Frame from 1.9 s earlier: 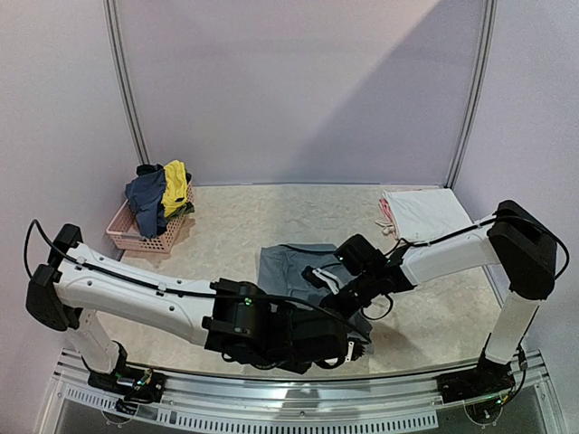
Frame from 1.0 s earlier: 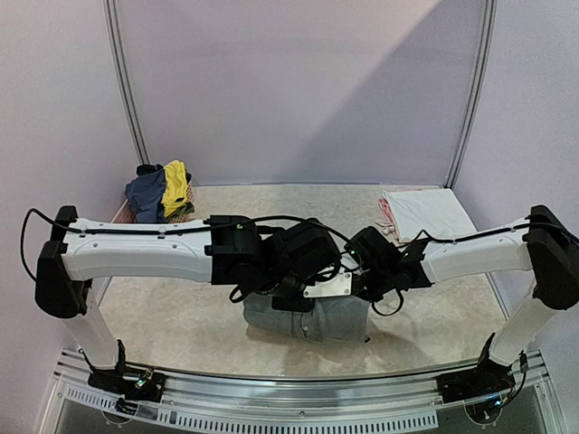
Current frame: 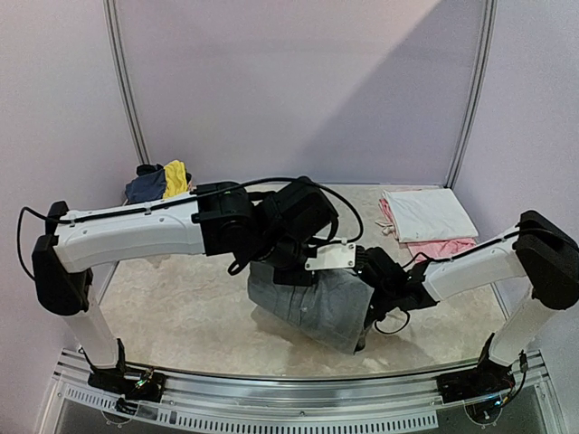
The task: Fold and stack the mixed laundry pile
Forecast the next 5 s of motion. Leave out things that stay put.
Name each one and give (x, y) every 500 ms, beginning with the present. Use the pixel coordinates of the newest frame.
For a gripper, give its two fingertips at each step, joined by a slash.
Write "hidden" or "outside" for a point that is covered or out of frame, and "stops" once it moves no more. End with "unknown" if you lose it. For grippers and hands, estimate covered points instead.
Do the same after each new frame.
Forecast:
gray button-up shirt: (314, 301) (318, 304) (324, 306) (332, 303) (340, 299) (349, 295) (353, 291) (353, 289) stops
robot's left gripper: (316, 261)/(316, 262) (325, 264)/(325, 264) (334, 270)/(334, 271) (339, 266)/(339, 267) (350, 266)/(350, 266) (358, 266)/(358, 266) (364, 255)/(363, 268) (362, 223)/(369, 250) (333, 202)/(345, 220) (313, 249)/(324, 264) (320, 262)/(330, 275)
robot's right gripper: (323, 335)/(323, 335) (348, 317)/(350, 317) (388, 295)/(402, 294) (418, 279)/(436, 280) (424, 276)/(441, 278) (416, 274)/(432, 276) (412, 275)/(427, 276) (411, 270)/(426, 271) (373, 257)/(382, 258) (336, 245)/(339, 246) (337, 254)/(339, 255)

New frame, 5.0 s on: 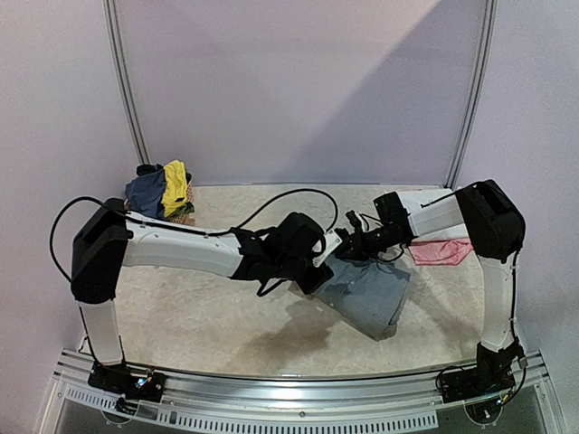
gray button-up shirt: (351, 287) (353, 288) (355, 289) (342, 289) (322, 290) (320, 288) stops
robot's left gripper: (321, 263)/(331, 276) (330, 279)/(339, 290) (325, 292)/(335, 301) (311, 298)/(323, 305) (295, 303)/(309, 310) (282, 295)/(293, 301) (270, 307)/(279, 311) (275, 286)/(290, 294) (288, 260)/(301, 267) (287, 269)/(299, 275) (285, 272)/(296, 279)
robot's right gripper: (337, 254)/(339, 255) (338, 254)/(339, 255) (338, 254)/(339, 254) (315, 256)/(315, 256) (289, 261)/(290, 261) (291, 257)/(293, 257) (291, 258)/(293, 258) (289, 245)/(297, 245) (321, 232)/(328, 232) (347, 256)/(350, 257) (343, 261)/(346, 262)

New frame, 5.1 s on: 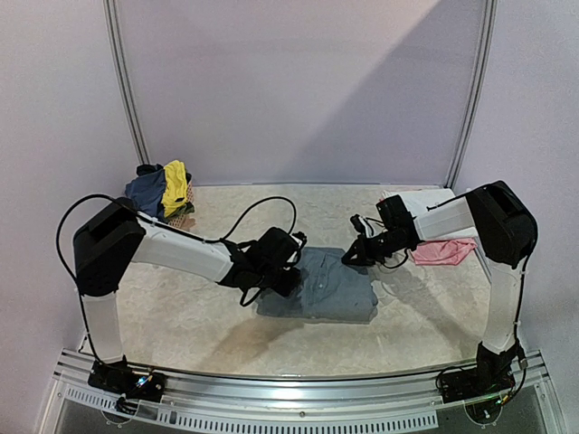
robot's left gripper: (285, 272)/(296, 278) (322, 264)/(333, 273) (320, 280)/(329, 287) (319, 280)/(328, 286) (318, 281)/(327, 287) (317, 281)/(326, 287) (317, 283)/(326, 288) (313, 283)/(322, 289) (310, 270)/(326, 288) (334, 294)/(343, 328) (342, 302)/(343, 329)
robot's right gripper: (343, 261)/(346, 262) (344, 260)/(347, 261) (344, 246)/(353, 247) (345, 305)/(349, 305) (350, 312)/(353, 312) (337, 280)/(341, 280) (343, 304)/(346, 305) (365, 303)/(372, 304) (376, 282)/(398, 287) (378, 286)/(404, 293) (383, 288)/(408, 296)

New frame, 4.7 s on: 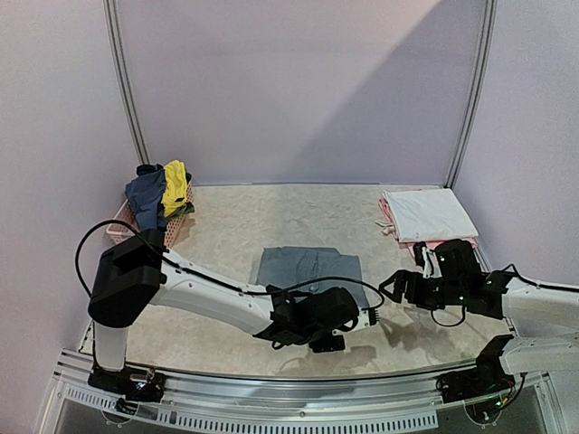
gray button-up shirt: (310, 287) (310, 286) (309, 286) (308, 287) (308, 288) (308, 288) (309, 287) (318, 282) (329, 273) (350, 247) (373, 223)
robot's left gripper: (335, 303)/(340, 335) (346, 307)/(346, 325) (345, 318)/(345, 318) (344, 312)/(344, 312) (344, 314)/(344, 314) (344, 314)/(344, 314) (333, 291)/(345, 329) (291, 284)/(308, 305) (284, 301)/(300, 317) (261, 280)/(291, 304) (242, 292)/(272, 314)
robot's right gripper: (380, 287)/(405, 295) (384, 289)/(410, 296) (383, 288)/(407, 298) (365, 289)/(384, 302) (351, 290)/(365, 302) (349, 289)/(356, 297) (349, 287)/(350, 288) (356, 278)/(356, 279) (361, 258)/(362, 258) (383, 225)/(384, 225) (396, 206)/(397, 205)

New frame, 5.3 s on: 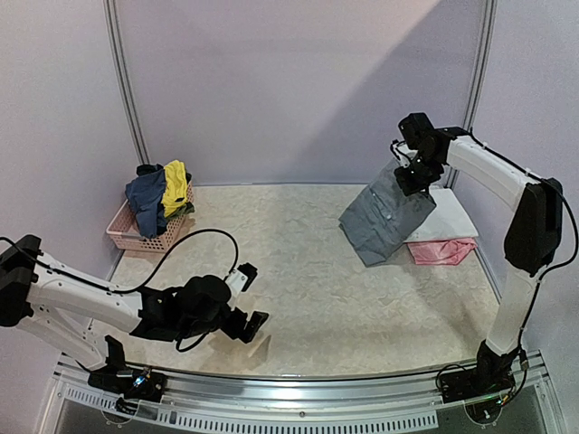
gray button-up shirt: (385, 214) (400, 198) (410, 197) (419, 204) (425, 209) (429, 210) (432, 211) stops
robot's left gripper: (238, 295)/(267, 317) (237, 297)/(266, 318) (238, 301)/(266, 323) (239, 306)/(267, 327) (245, 309)/(272, 332) (247, 311)/(274, 334) (251, 312)/(277, 335) (251, 312)/(278, 335) (252, 311)/(279, 333) (250, 310)/(278, 332) (247, 306)/(276, 328)
robot's right gripper: (409, 187)/(410, 187) (420, 170)/(421, 170) (433, 164)/(434, 164) (446, 180)/(447, 180) (457, 196)/(458, 196) (461, 199)/(462, 199) (460, 201)/(473, 203) (448, 187)/(470, 193) (407, 175)/(416, 178) (394, 192)/(397, 194) (388, 188)/(392, 191)

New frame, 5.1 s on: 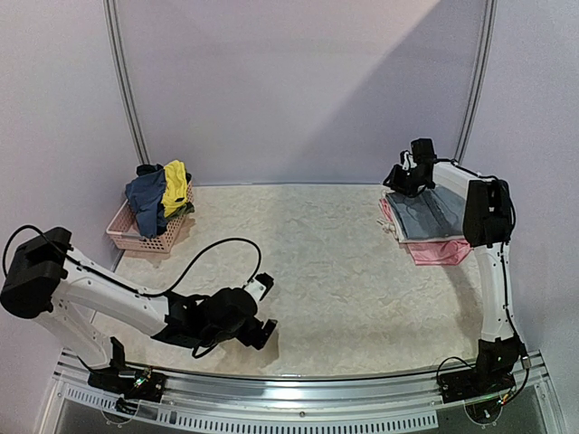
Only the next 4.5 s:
robot's left gripper: (246, 301)/(276, 323) (223, 273)/(258, 296) (172, 243)/(211, 257) (125, 228)/(161, 229) (113, 227)/(136, 219) (122, 221)/(135, 210) (129, 203)/(139, 192) (134, 203)/(142, 195) (138, 199)/(138, 199) (128, 177)/(128, 177)
robot's right gripper: (384, 182)/(392, 186) (361, 133)/(379, 139) (343, 167)/(370, 170) (340, 215)/(366, 215) (335, 255)/(361, 252) (332, 258)/(358, 254) (329, 264)/(354, 260) stops

